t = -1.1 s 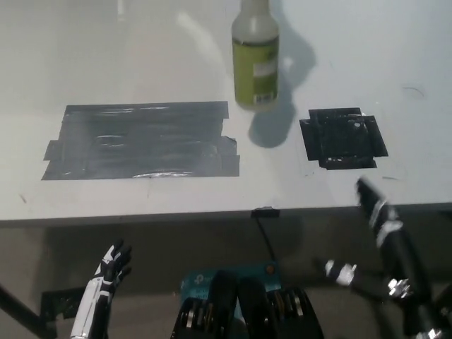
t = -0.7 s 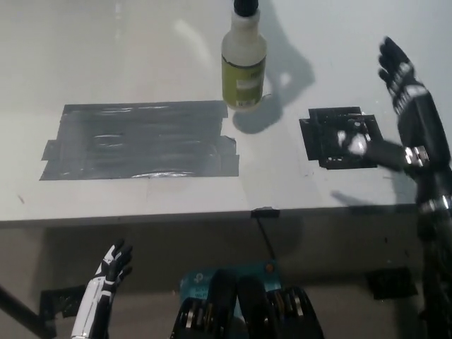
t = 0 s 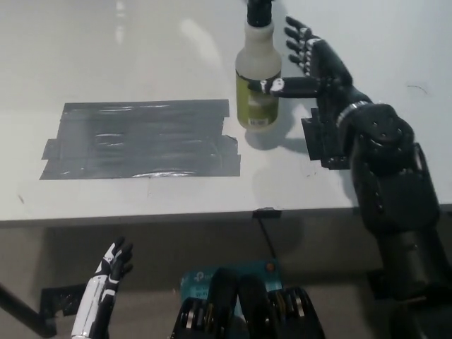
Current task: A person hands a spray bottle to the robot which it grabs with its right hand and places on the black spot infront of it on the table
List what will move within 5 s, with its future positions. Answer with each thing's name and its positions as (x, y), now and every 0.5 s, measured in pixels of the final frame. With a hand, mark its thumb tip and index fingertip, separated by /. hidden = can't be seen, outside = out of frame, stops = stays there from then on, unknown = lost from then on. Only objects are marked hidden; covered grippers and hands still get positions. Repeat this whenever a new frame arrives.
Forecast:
spray bottle with green label: (258, 66) (254, 62) (255, 59) (288, 44) (338, 49) (376, 89) (365, 92) (363, 94) stops
left robot hand: (118, 260)/(121, 238) (118, 260)/(121, 238) (117, 260)/(121, 238) (114, 260)/(121, 237) (111, 261)/(119, 238) (110, 263)/(118, 239) (111, 264)/(119, 240) (113, 264)/(120, 241) (114, 266)/(121, 242) stops
right robot hand: (248, 85)/(287, 18) (224, 89)/(264, 34) (223, 86)/(261, 47) (255, 59)/(296, 37) (305, 61)/(348, 44) (347, 112)/(385, 96) (335, 113)/(372, 99) (331, 113)/(367, 102) (331, 131)/(368, 104) (360, 146)/(405, 101) (399, 172)/(444, 120)

